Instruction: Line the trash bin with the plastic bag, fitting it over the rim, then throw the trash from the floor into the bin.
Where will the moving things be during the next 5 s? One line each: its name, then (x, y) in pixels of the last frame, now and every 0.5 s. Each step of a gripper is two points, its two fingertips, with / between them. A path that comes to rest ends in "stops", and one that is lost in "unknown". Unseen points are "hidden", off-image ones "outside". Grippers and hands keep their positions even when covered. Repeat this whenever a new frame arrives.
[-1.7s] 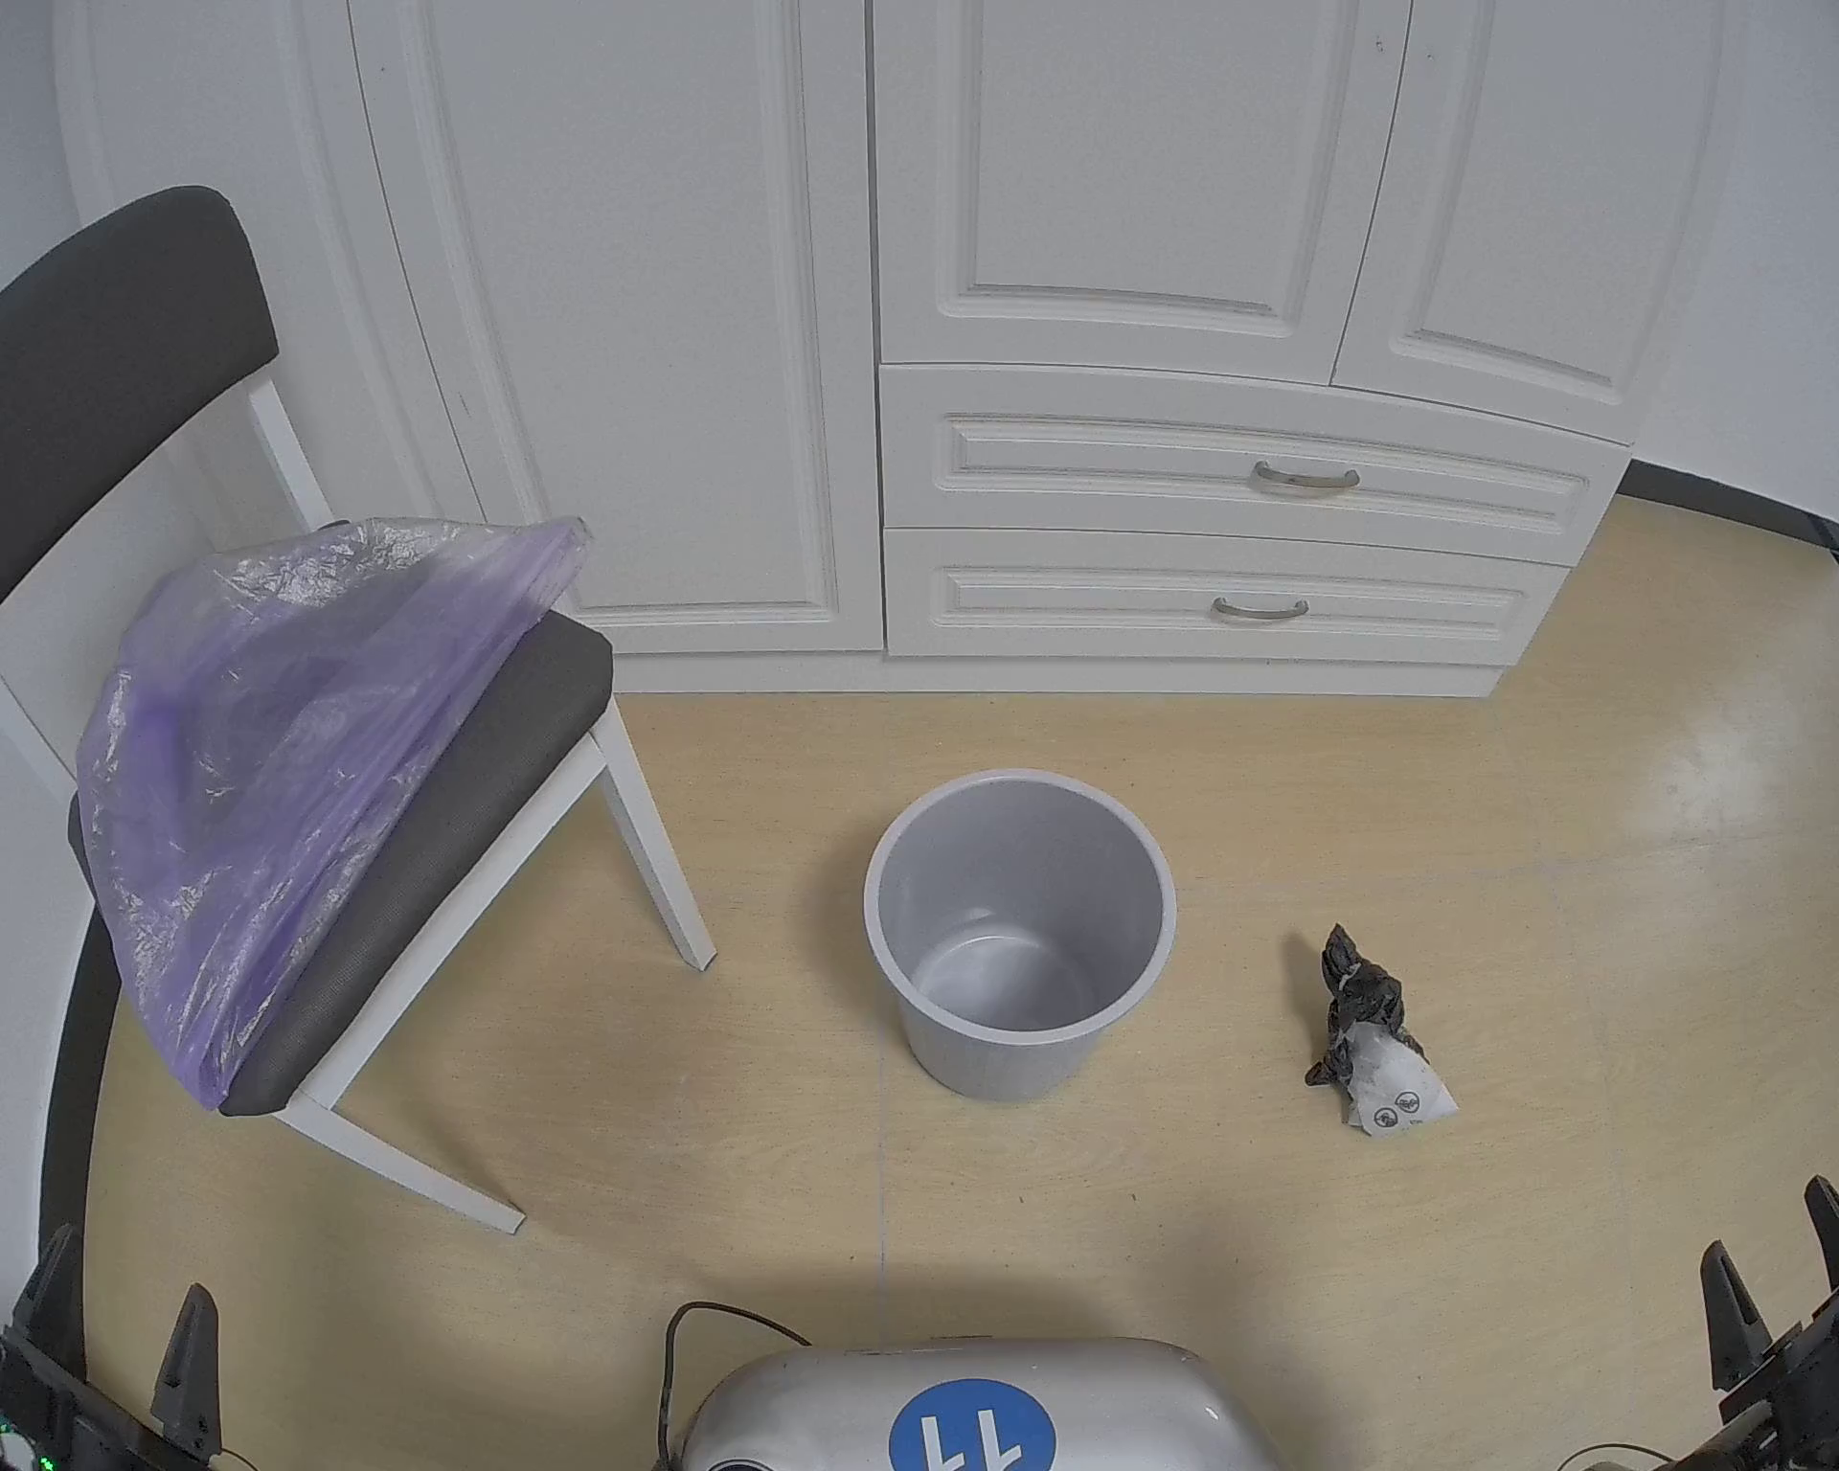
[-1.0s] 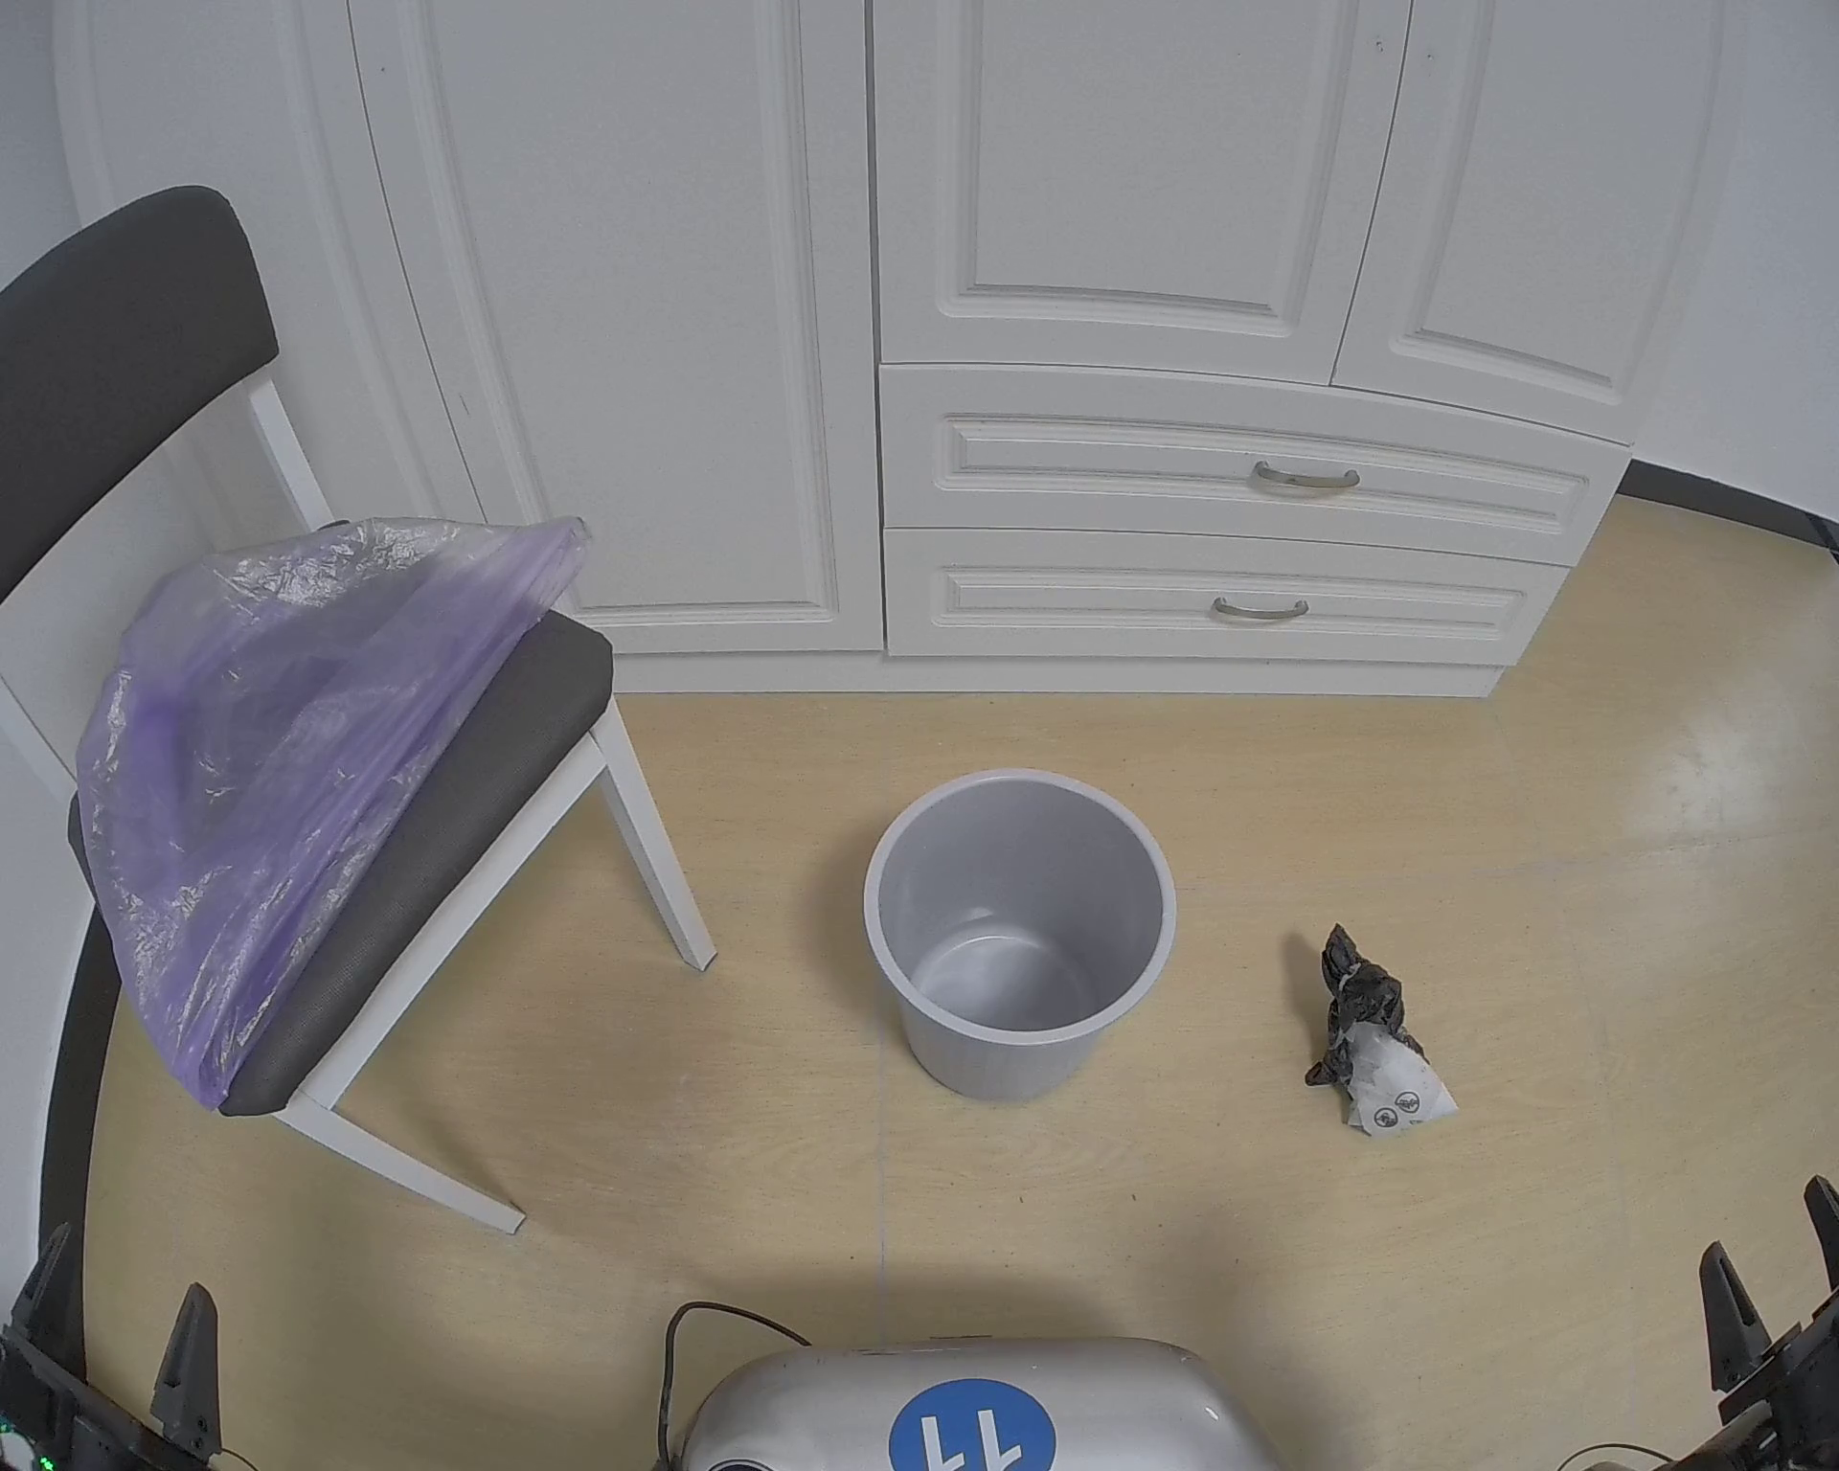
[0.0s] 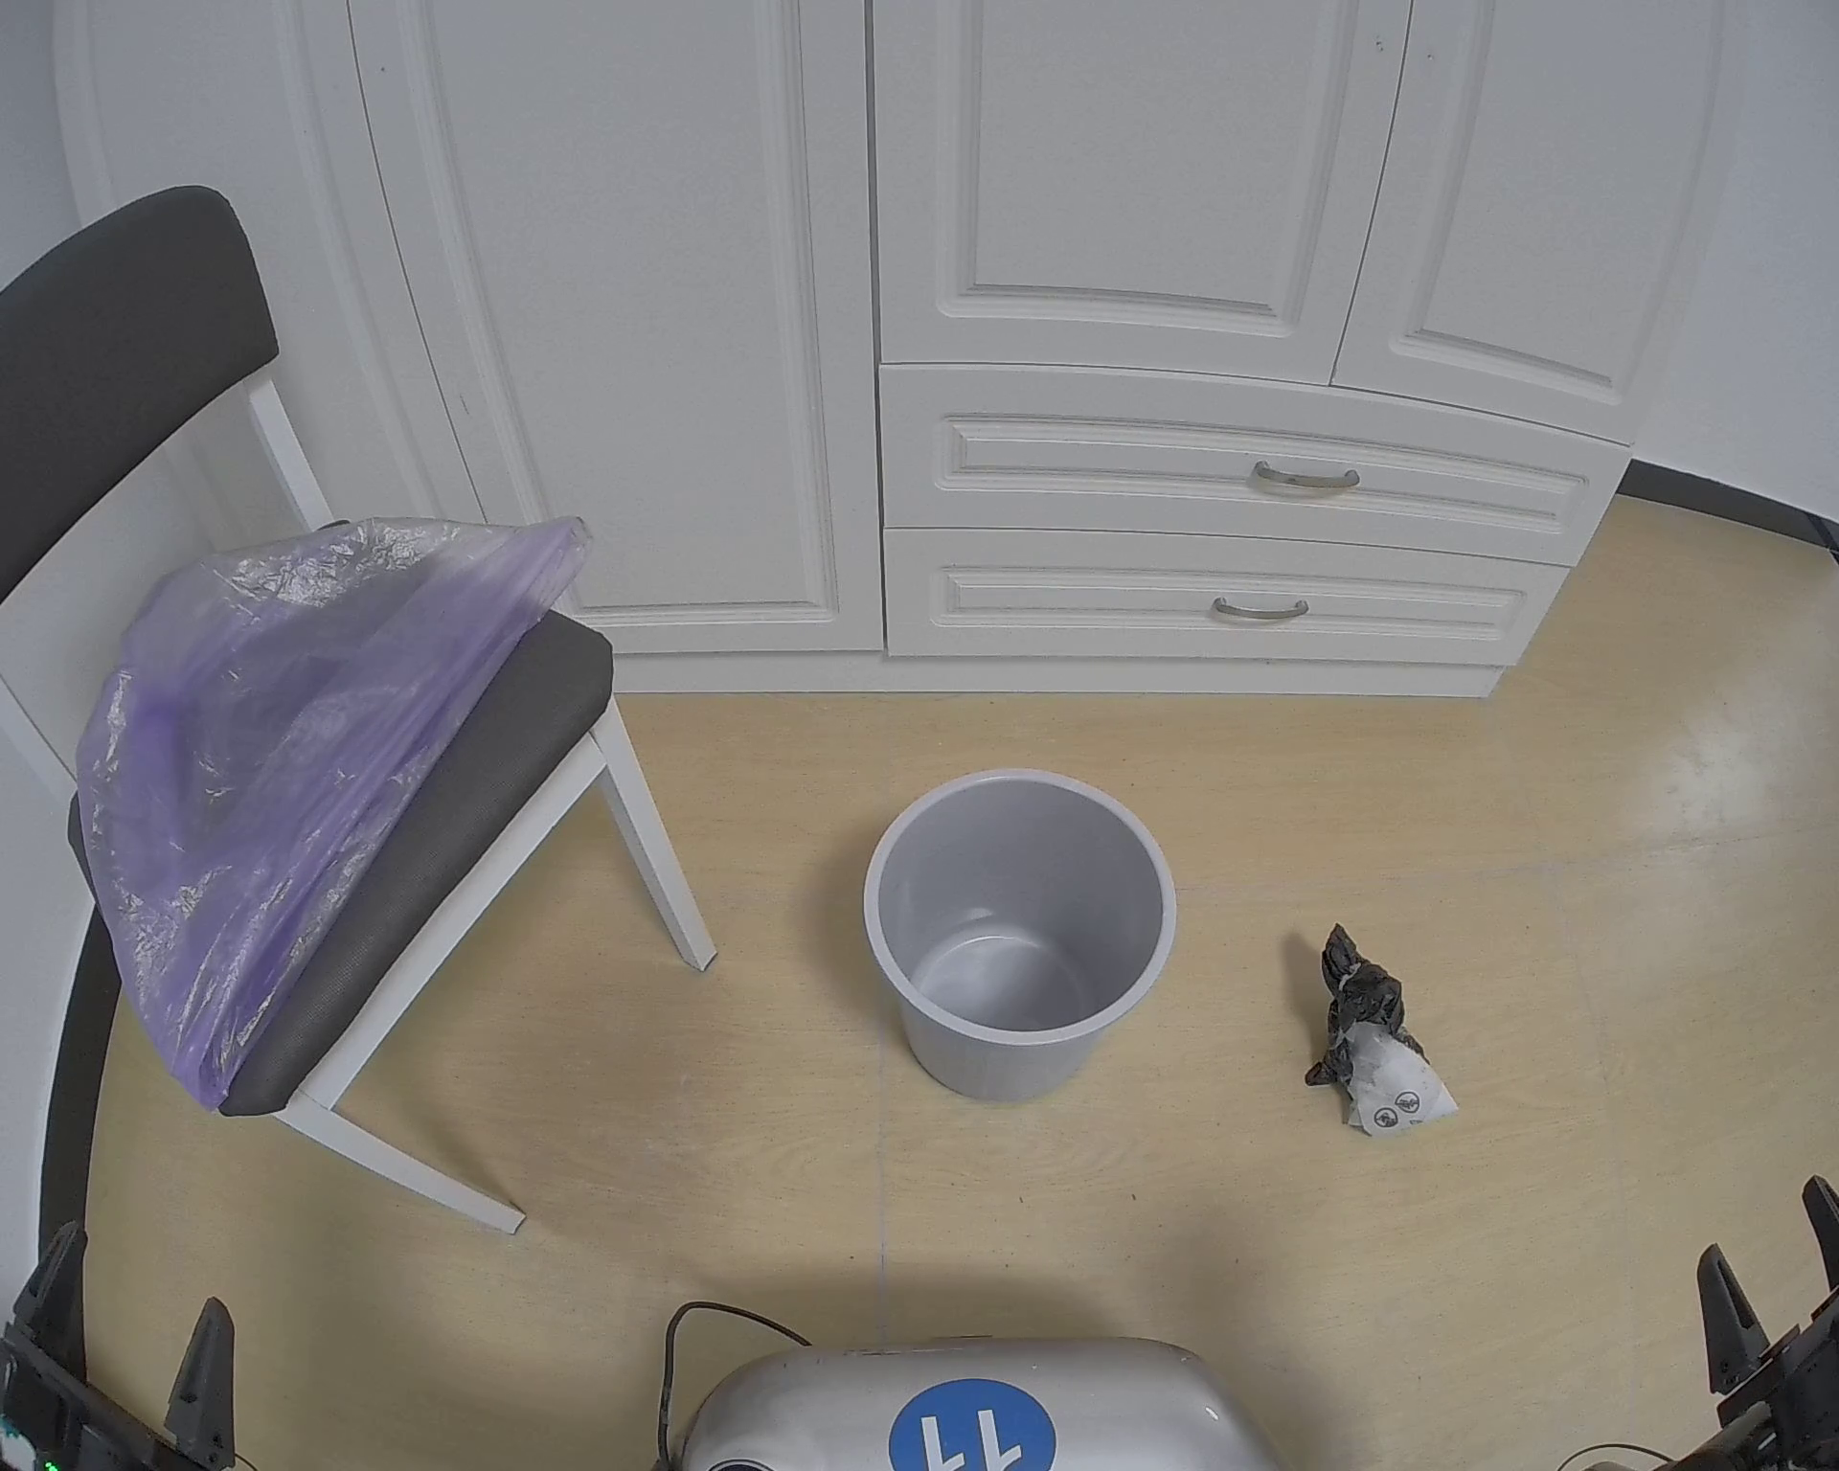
robot's left gripper: (83, 1236)/(219, 1308) (80, 1236)/(213, 1303) outside/(70, 1219) outside/(29, 1180) outside/(52, 1046) outside/(81, 950) (4, 841)/(139, 887) (116, 880)/(241, 973) (167, 842)/(291, 928) (164, 804)/(285, 885) (121, 752)/(237, 841)
robot's right gripper: (1709, 1253)/(1807, 1189) (1713, 1249)/(1813, 1181) (1783, 1195)/outside (1837, 1127)/outside (1823, 1009)/outside (1746, 863)/(1820, 834) (1656, 881)/(1740, 852) (1655, 885)/(1738, 855) (1650, 886)/(1735, 857) (1646, 879)/(1733, 856) (1639, 863)/(1727, 844)

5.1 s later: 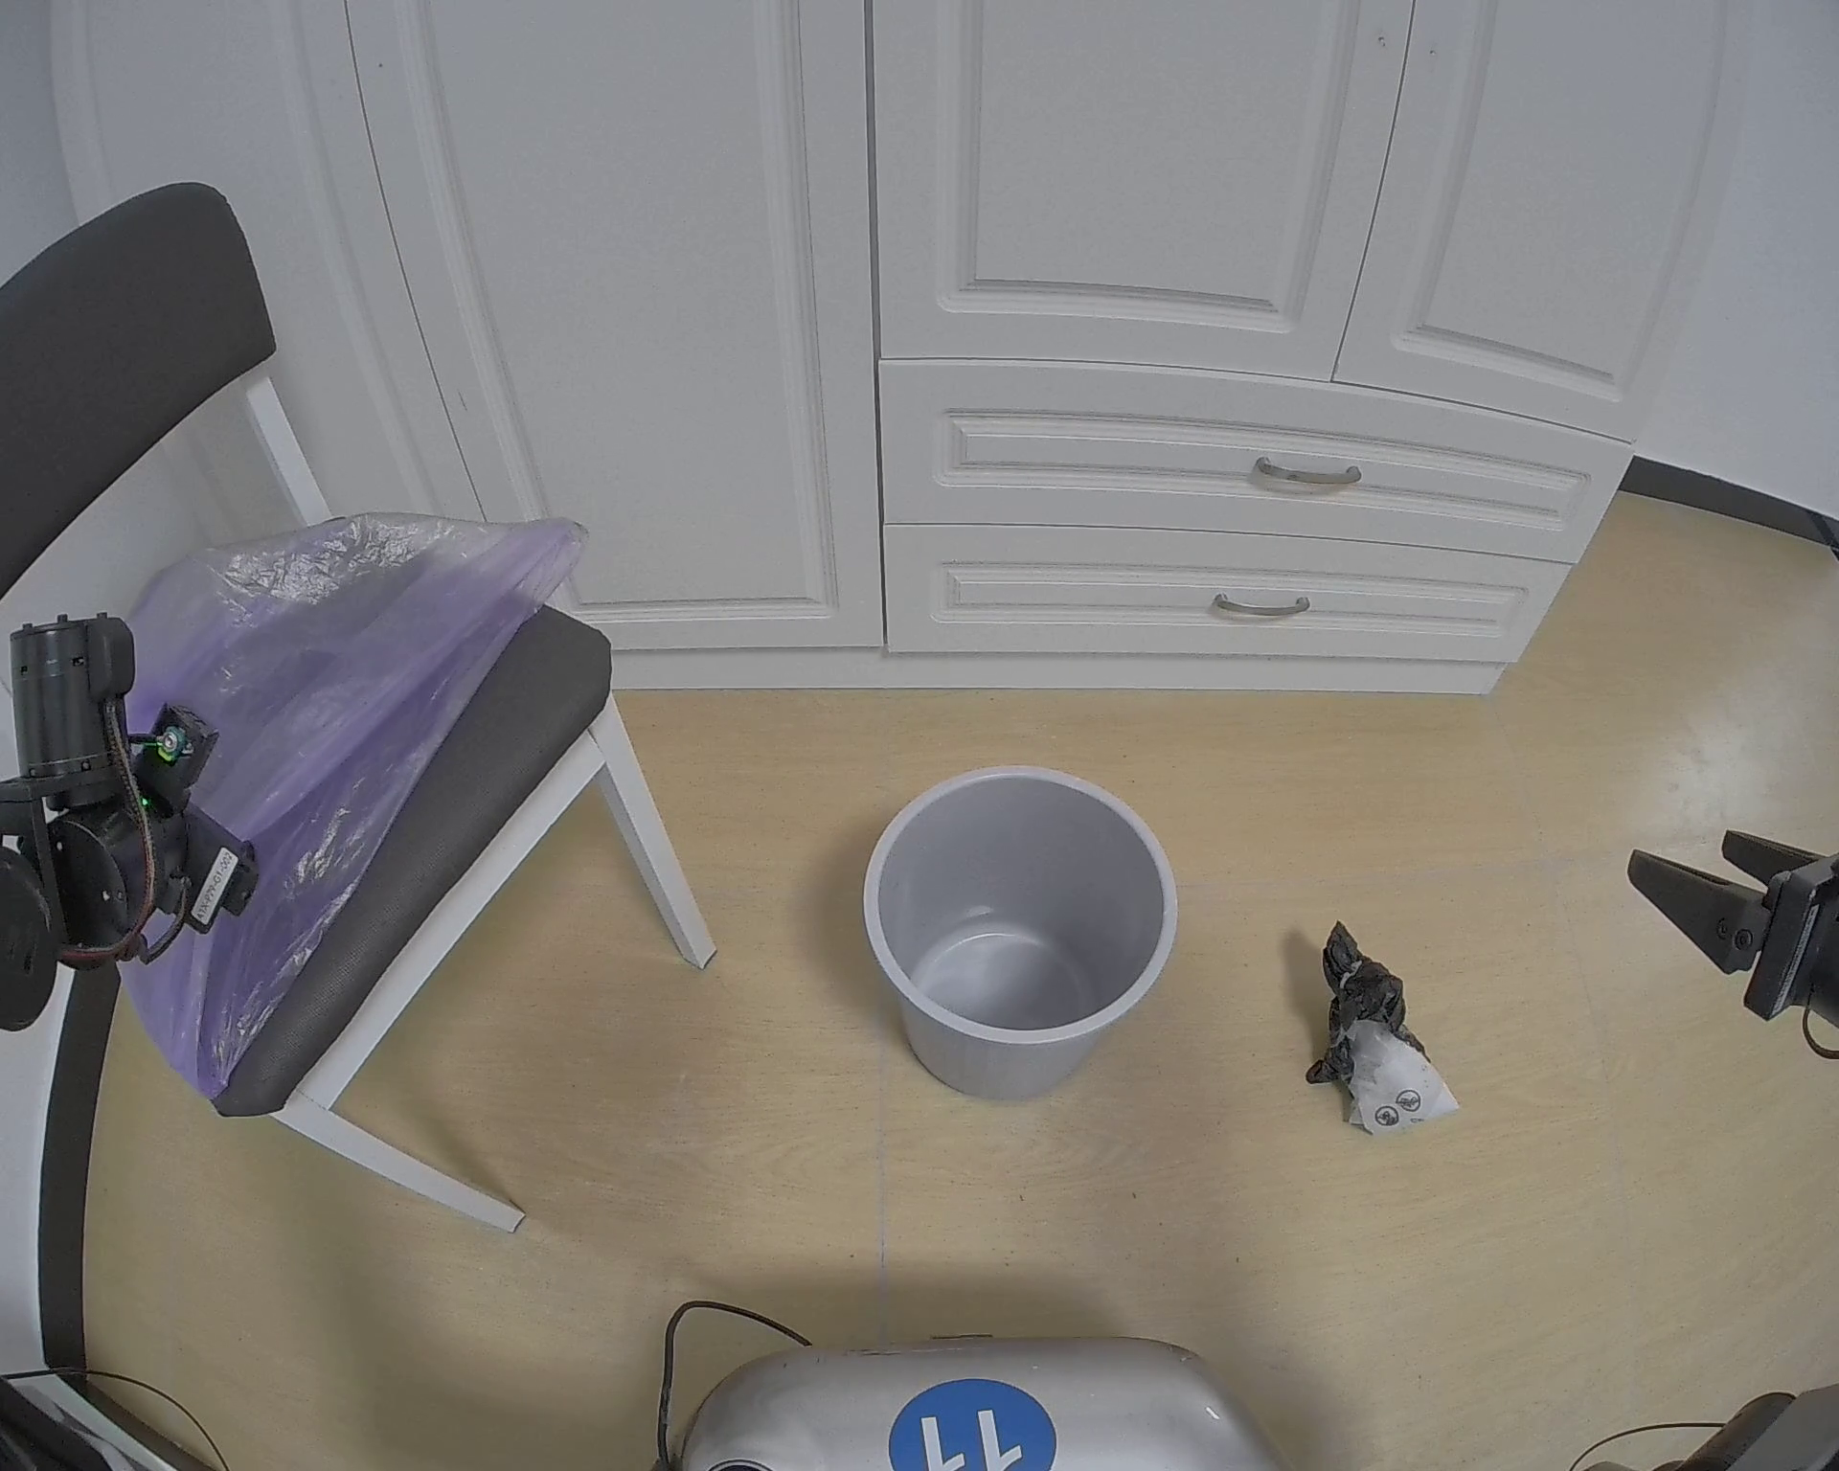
purple plastic bag: (290, 747) (292, 744) (293, 738) (313, 731) (435, 745) (654, 732) (843, 755) (932, 814) (892, 832) (852, 824) (846, 784)
robot's left gripper: (126, 759)/(241, 852) (146, 756)/(257, 849) (190, 775)/(222, 800) (205, 767)/(212, 770) (387, 739)/(396, 740) (550, 567)/(560, 565) (657, 442)/(669, 436) (671, 473)/(682, 468) (724, 470)/(736, 465) (738, 479)/(751, 475) (679, 392)/(693, 387)
robot's right gripper: (1638, 863)/(1726, 844) (1634, 863)/(1723, 845) (1636, 857)/(1725, 839) (1637, 854)/(1725, 835) (1627, 871)/(1719, 840) (1583, 871)/(1675, 826) (1439, 1002)/(1548, 925) (1349, 1170)/(1465, 1087) (1278, 1308)/(1397, 1207) (1129, 1246)/(1265, 1134) (963, 1200)/(1119, 1120)

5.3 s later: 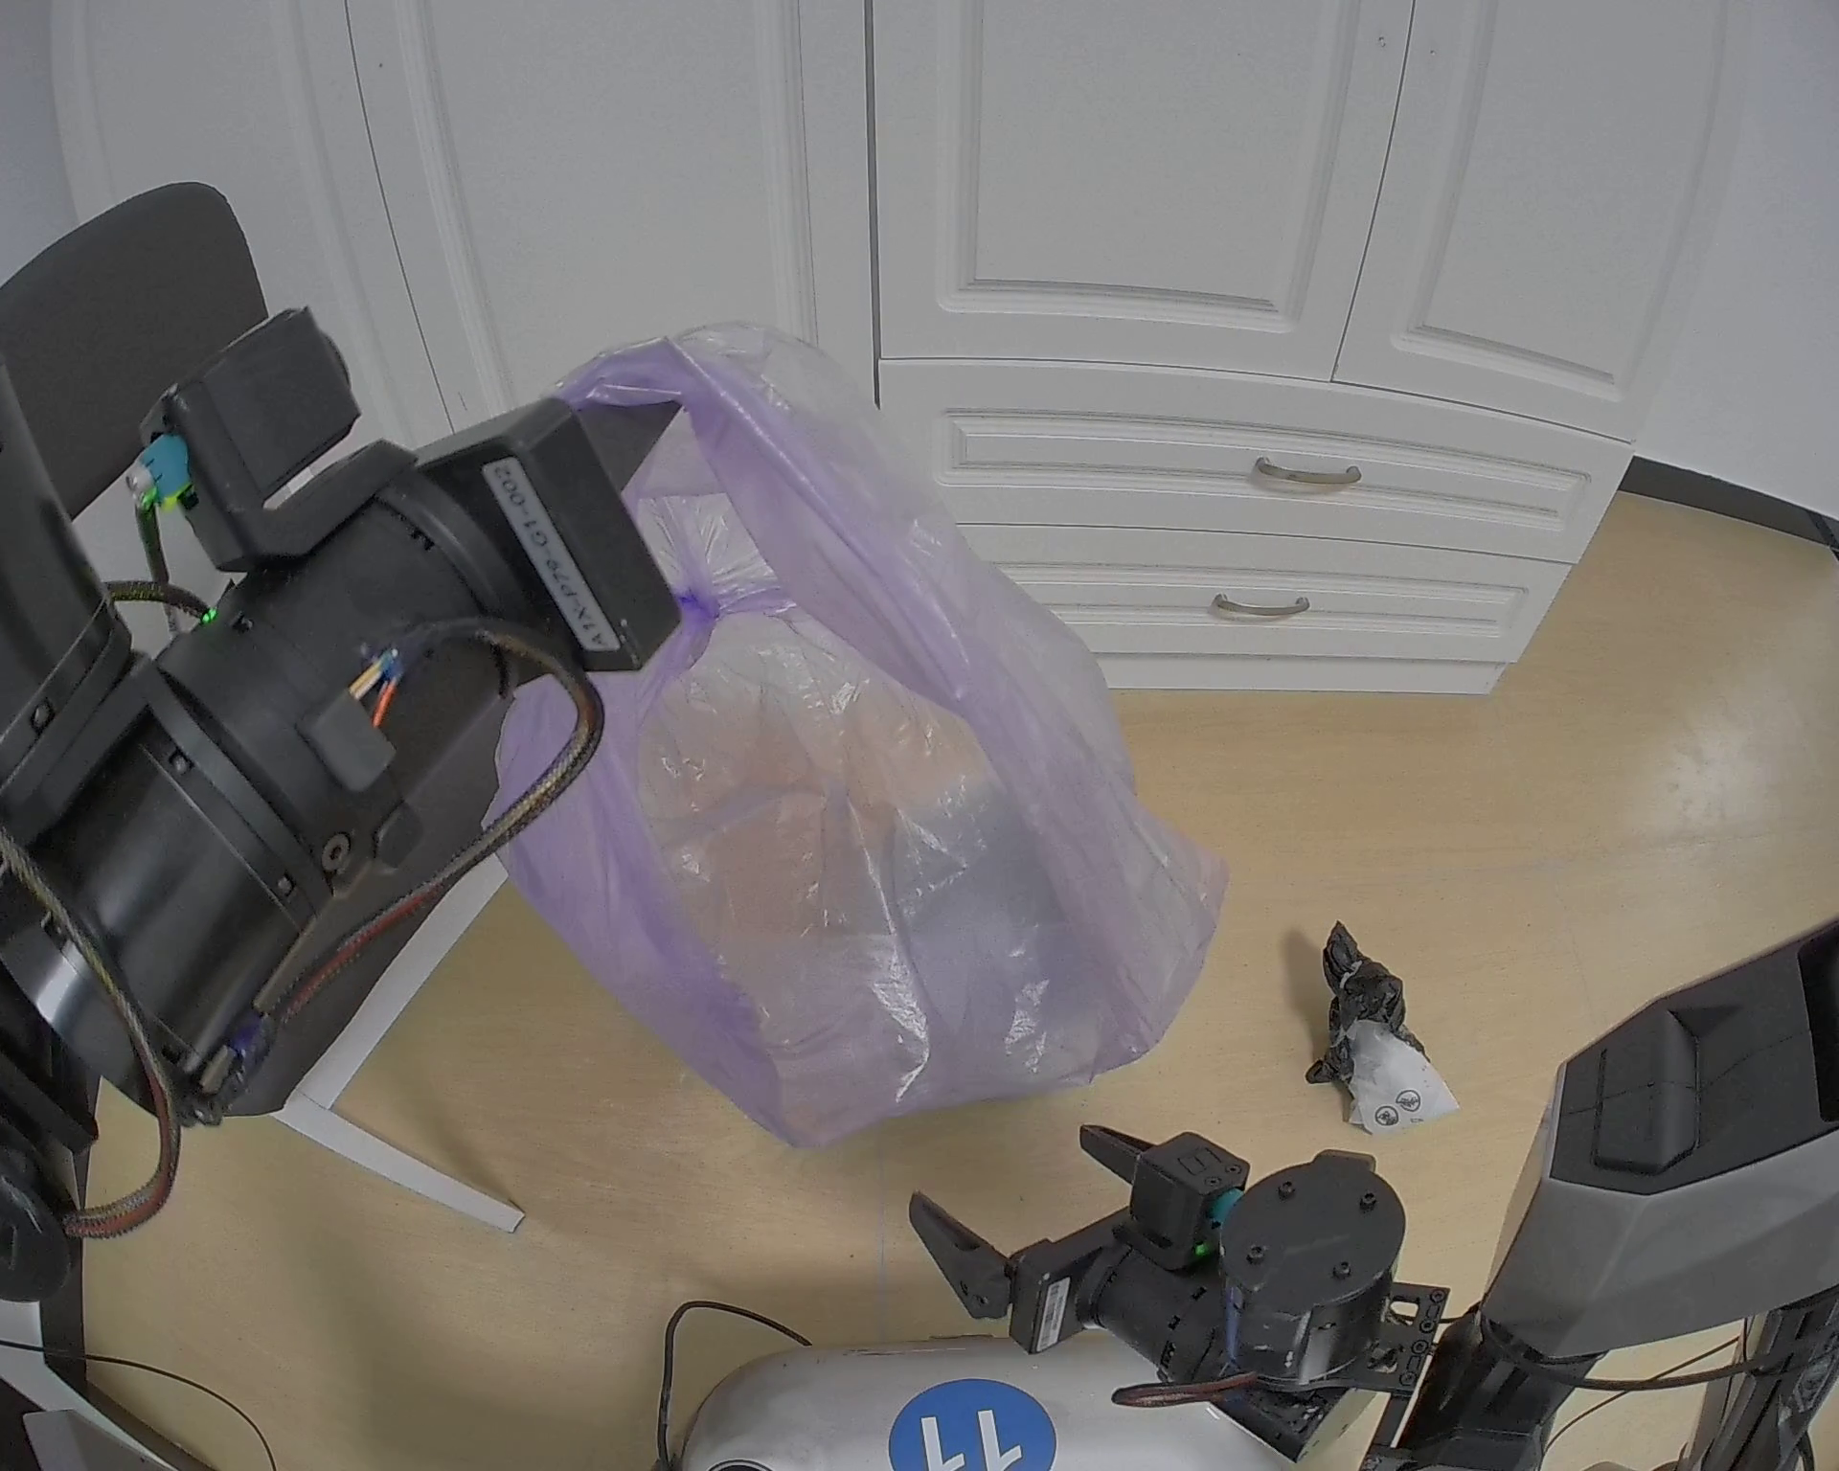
purple plastic bag: (848, 756) (832, 730) (845, 715) (875, 717) (871, 737) (864, 742) (847, 700) (848, 697) (867, 706) (885, 715) (982, 735)
robot's left gripper: (657, 388)/(670, 385) (623, 359)/(637, 354) (612, 358)/(625, 353) (623, 363)/(637, 359) (646, 366)/(661, 362) (681, 355)/(696, 351) (671, 321)/(686, 316) (690, 319)/(705, 314) (702, 330)/(718, 324) (711, 339)/(727, 334) (761, 446)/(775, 443)
robot's right gripper: (922, 1204)/(1084, 1137) (989, 991)/(1153, 973) (1150, 733)/(1289, 770) (1119, 853)/(1220, 875) (1168, 865)/(1262, 888) (1126, 872)/(1234, 900) (1102, 887)/(1213, 916) (1091, 854)/(1205, 896) (1074, 851)/(1191, 893) (1133, 866)/(1144, 870) (1217, 784)/(1223, 787)

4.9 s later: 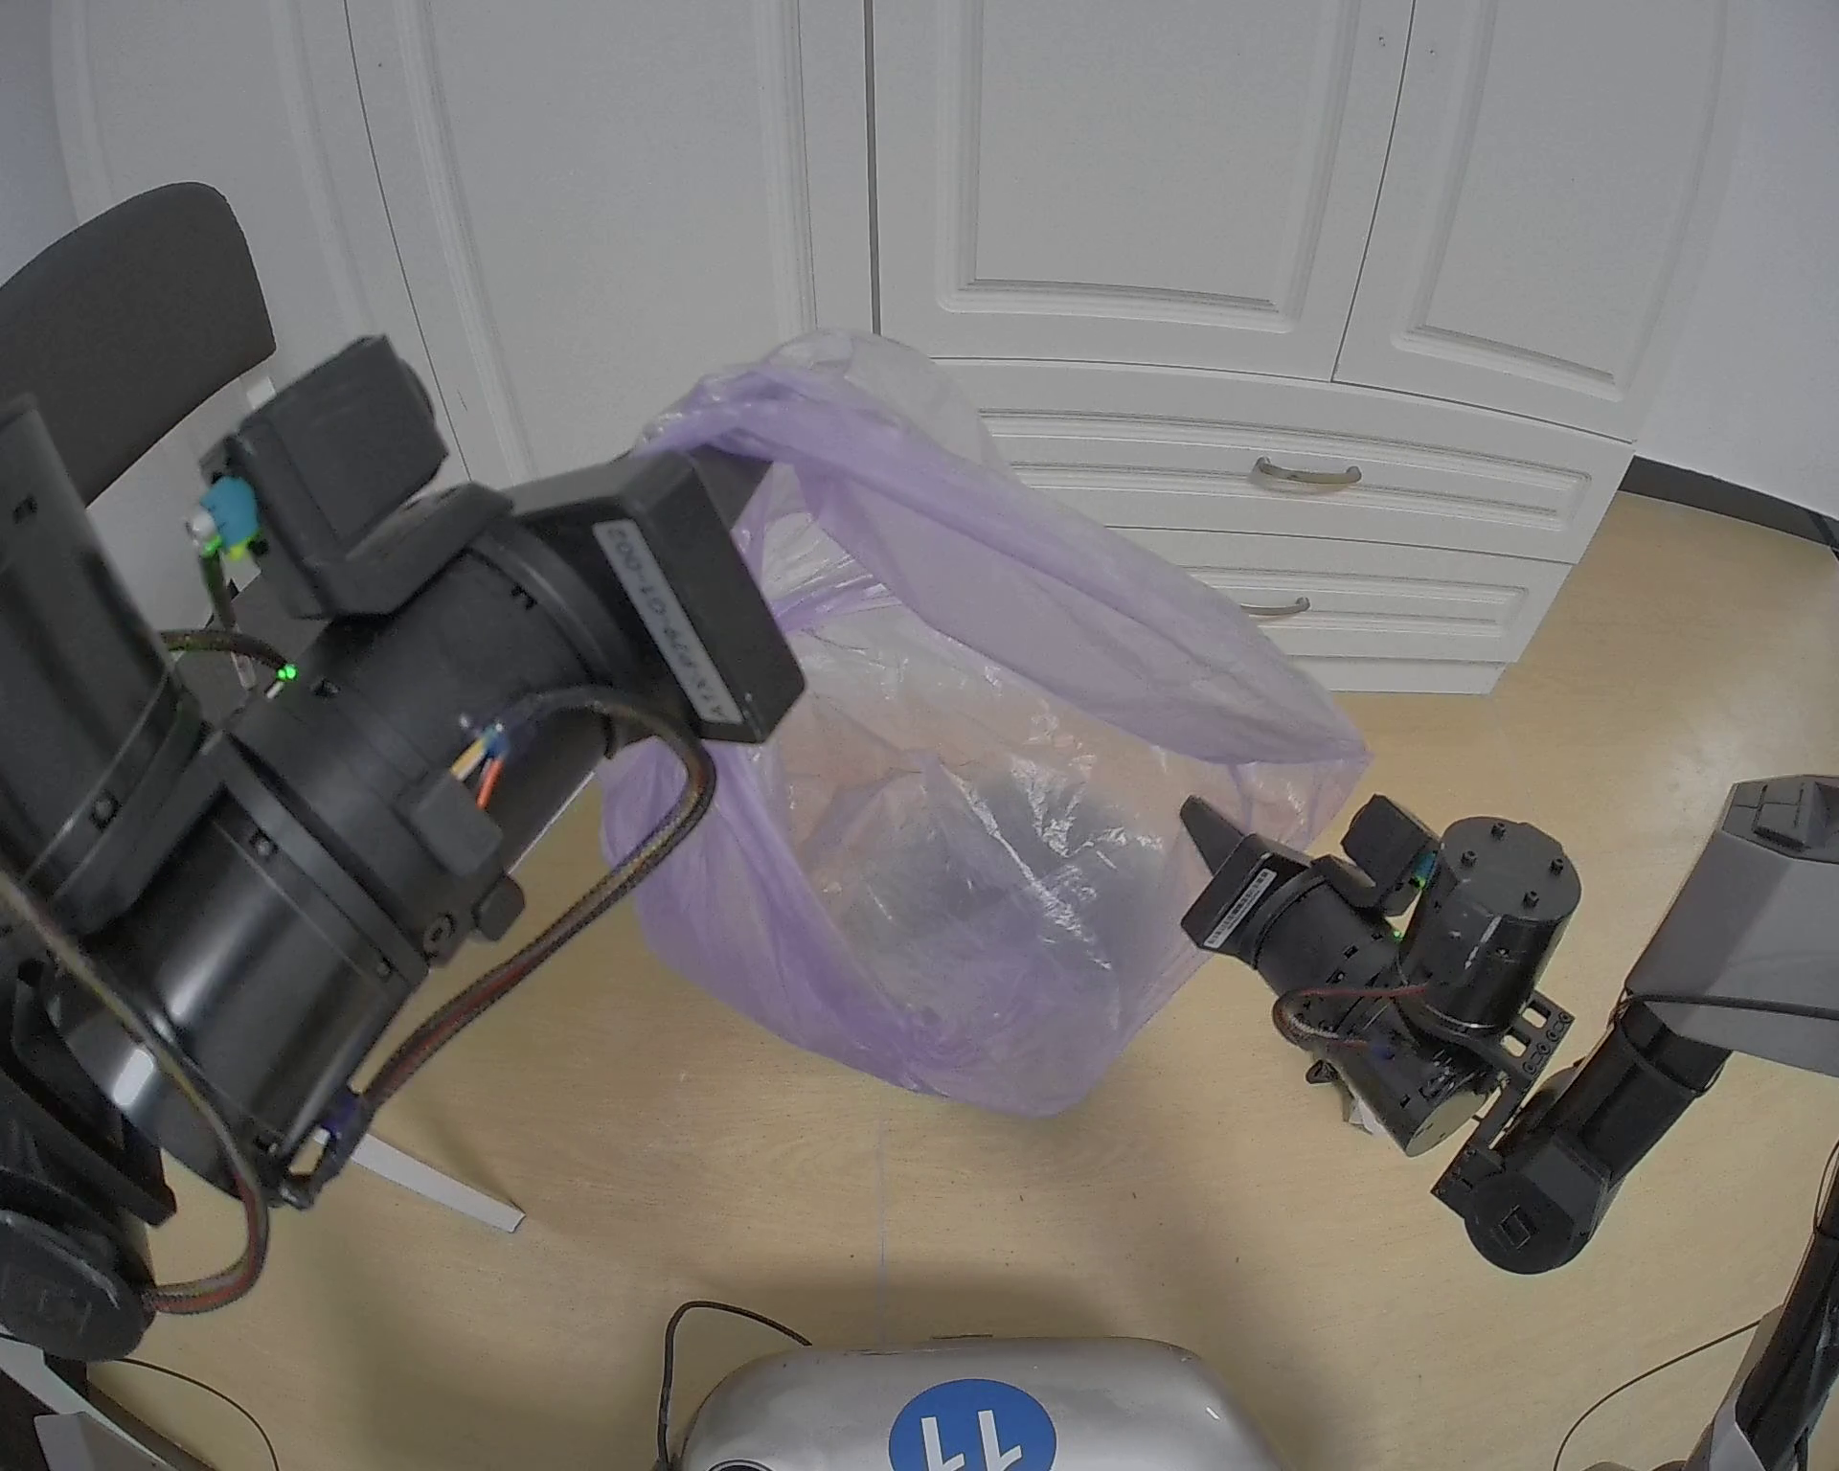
purple plastic bag: (963, 735) (1057, 735) (1080, 833) (1132, 893) (1139, 928) (1118, 948) (1075, 885) (1072, 865) (1054, 905) (1092, 928) (1106, 916)
robot's left gripper: (759, 417)/(774, 414) (740, 539)/(753, 539) (769, 619)/(781, 619) (800, 699)/(812, 702) (795, 751)/(807, 757) (696, 707)/(709, 713) (614, 628)/(626, 633) (614, 622)/(626, 626) (634, 687)/(642, 693) (642, 763)/(649, 772) (697, 748)/(705, 756)
robot's right gripper: (1192, 808)/(1198, 810) (1321, 706)/(1328, 708) (1340, 765)/(1347, 766) (1407, 772)/(1414, 769) (1479, 884)/(1486, 877) (1524, 915)/(1531, 907) (1555, 890)/(1562, 883) (1563, 893)/(1570, 886) (1530, 922)/(1536, 913) (1559, 909)/(1563, 901) (1543, 891)/(1547, 883)

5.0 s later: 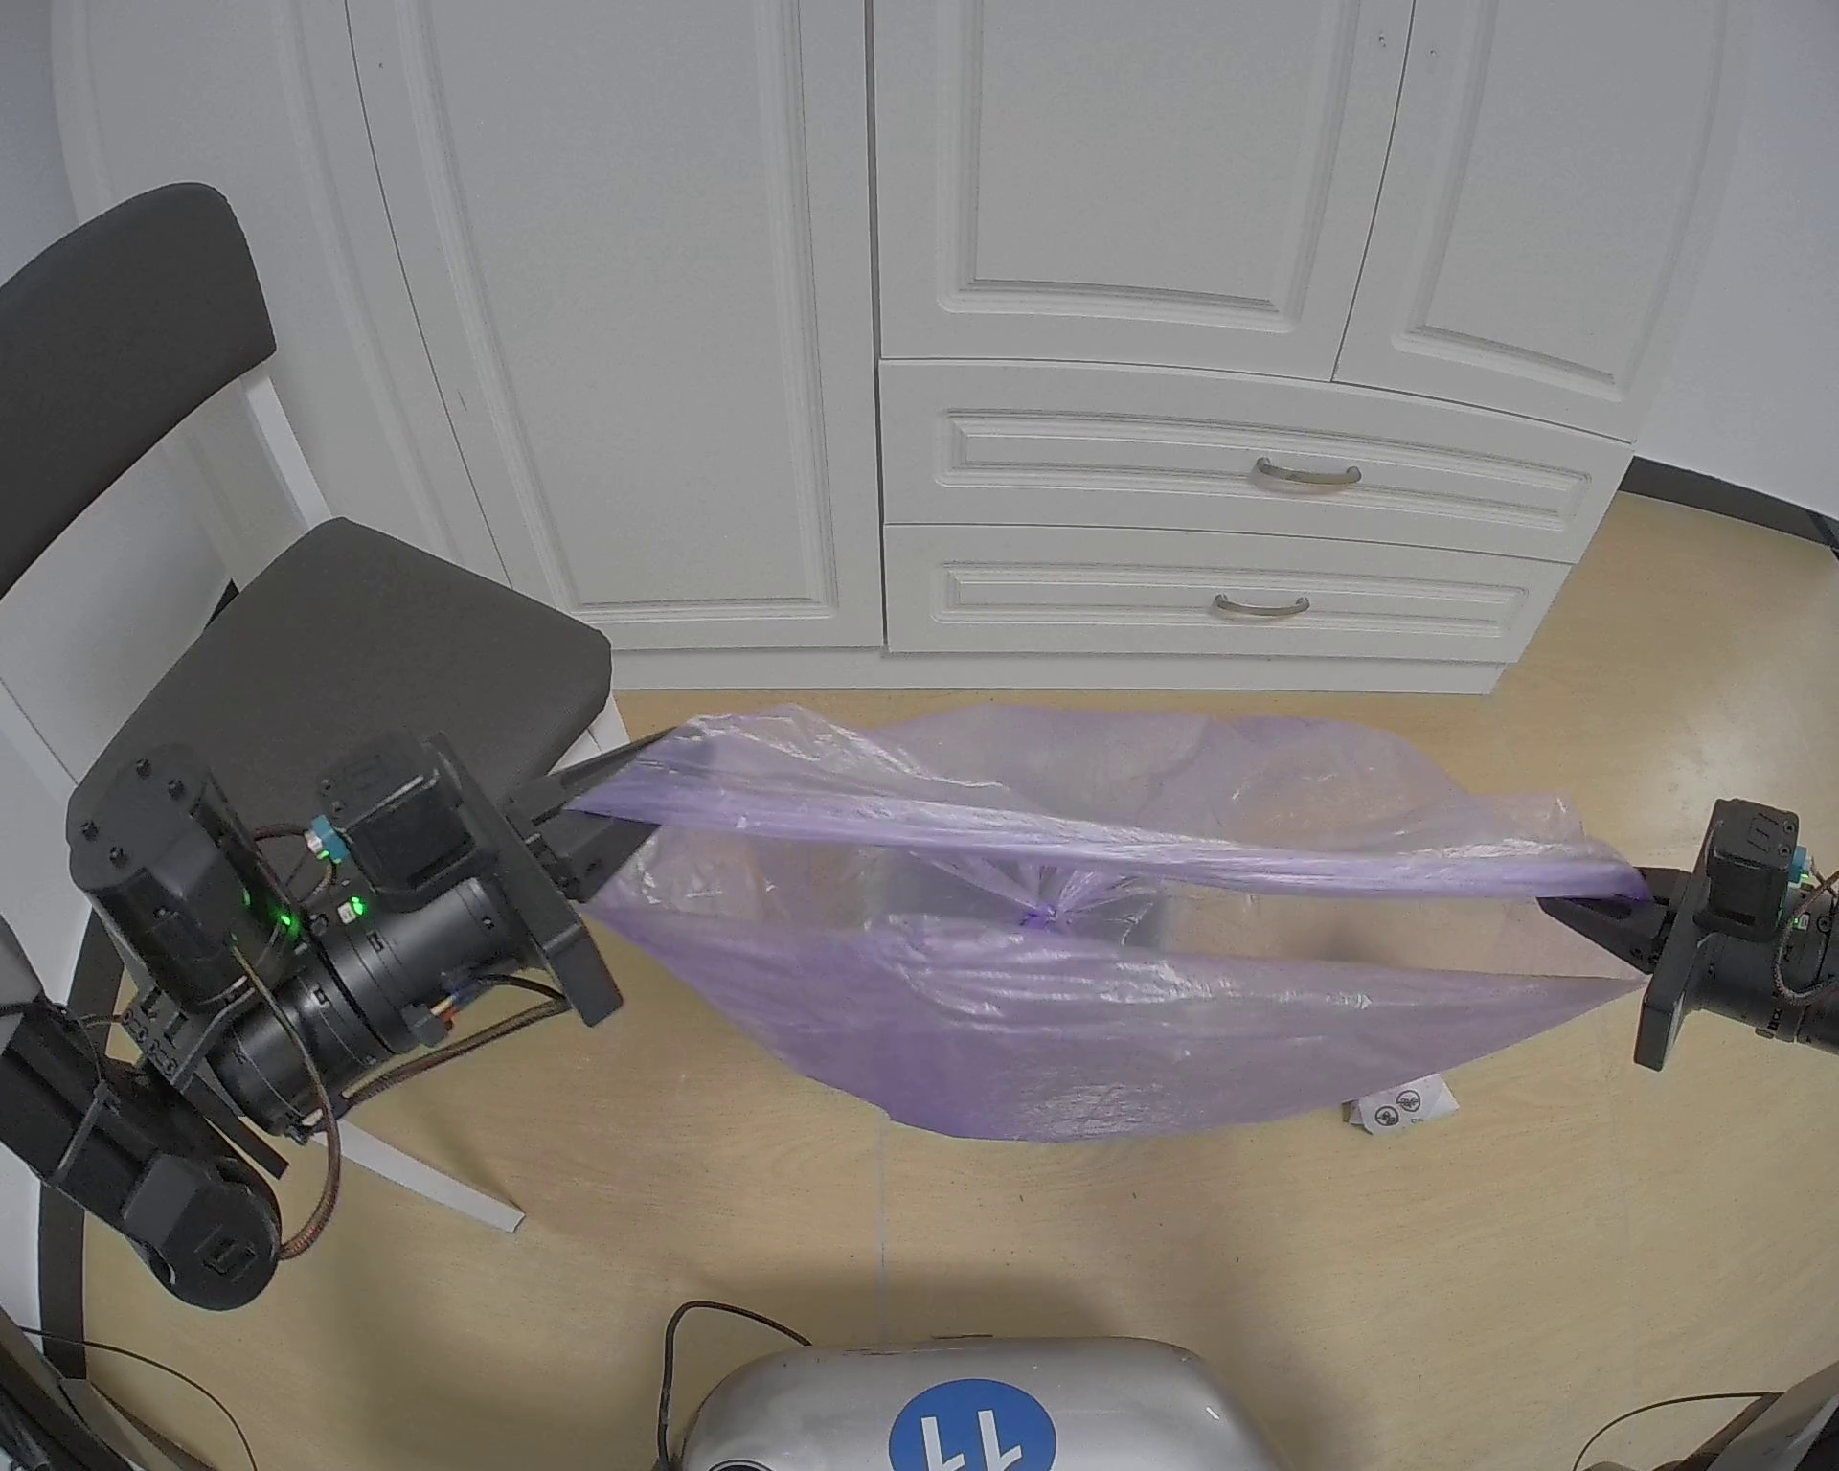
purple plastic bag: (1106, 916) (1144, 962) (1154, 900) (1112, 823) (1026, 829) (995, 902) (1026, 933) (1050, 940) (1049, 907) (1077, 871) (1075, 905)
robot's left gripper: (697, 748)/(705, 756) (853, 807)/(863, 816) (918, 700)/(930, 704) (969, 675)/(981, 678) (890, 667)/(900, 665) (896, 745)/(905, 744) (916, 761)/(924, 759) (924, 750)/(933, 747) (915, 702)/(922, 698) (957, 684)/(964, 679) (918, 786)/(924, 781)
robot's right gripper: (1543, 891)/(1547, 883) (1482, 869)/(1486, 861) (1356, 737)/(1360, 733) (1196, 582)/(1201, 585) (1103, 629)/(1109, 632) (1093, 766)/(1099, 770) (1158, 819)/(1165, 822) (1177, 790)/(1184, 794) (1200, 792)/(1206, 795) (1281, 778)/(1287, 782) (1236, 827)/(1242, 830)

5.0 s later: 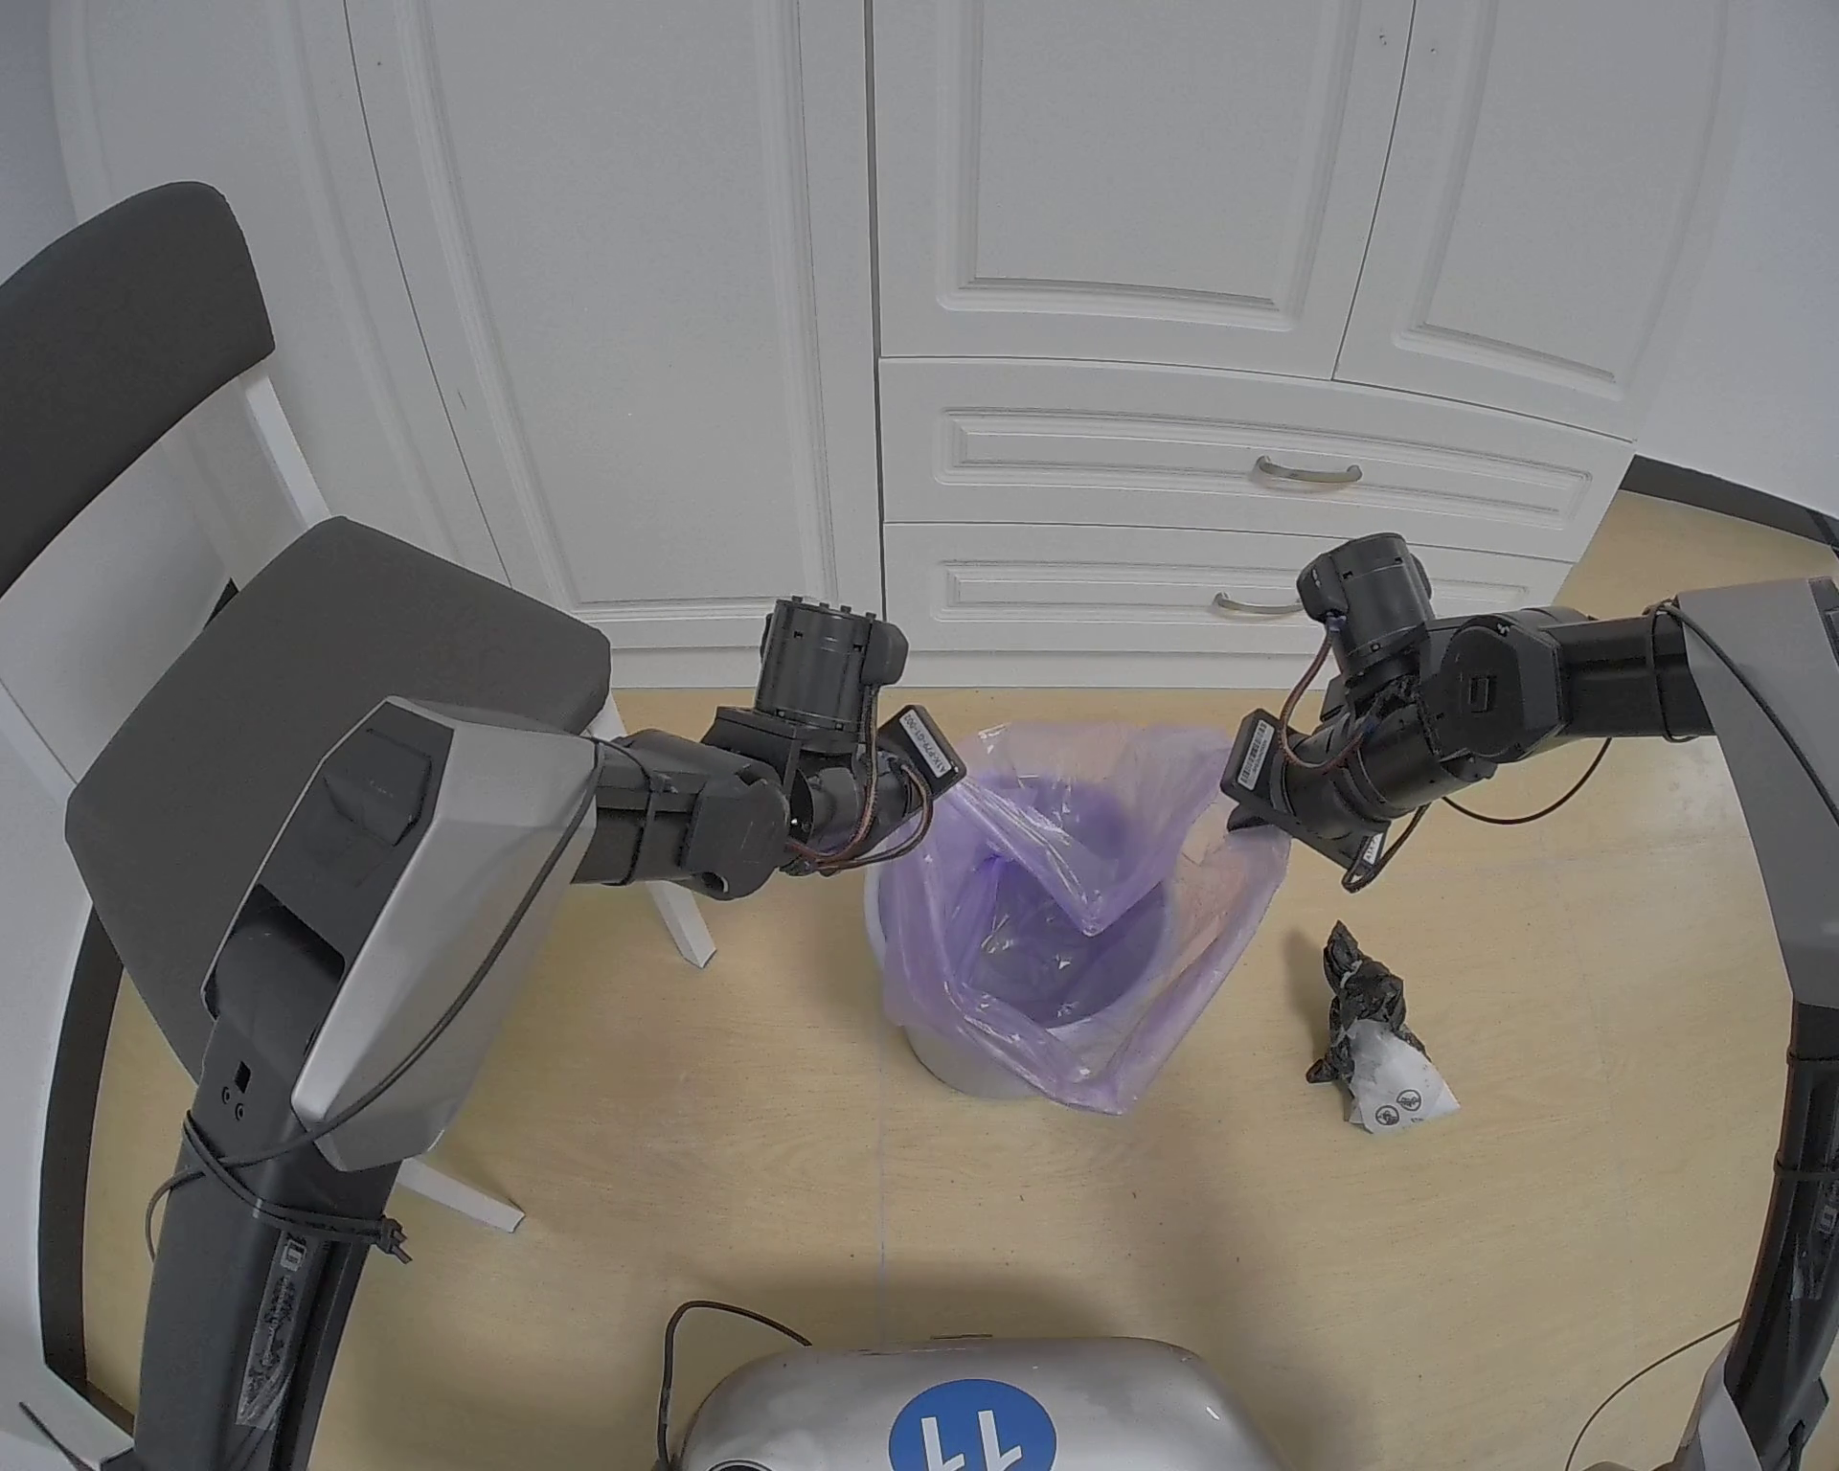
purple plastic bag: (1075, 905) (1034, 931) (1026, 940) (1026, 957) (1057, 944) (1081, 892) (1087, 883) (1092, 873) (1073, 897) (1064, 886) (1059, 866)
robot's left gripper: (918, 786)/(924, 781) (914, 784)/(921, 779) (893, 792)/(901, 787) (905, 808)/(912, 803) (909, 783)/(915, 779) (896, 734)/(901, 729) (907, 712)/(912, 707) (939, 773)/(945, 769) (941, 775)/(947, 773) (915, 750)/(921, 748) (906, 708)/(913, 707)
robot's right gripper: (1236, 827)/(1242, 830) (1199, 850)/(1206, 854) (1194, 838)/(1201, 842) (1184, 856)/(1191, 859) (1206, 859)/(1211, 863) (1249, 739)/(1254, 745) (1172, 757)/(1177, 761) (1216, 687)/(1220, 691) (1175, 734)/(1179, 736) (1155, 783)/(1160, 784) (1184, 697)/(1190, 698)

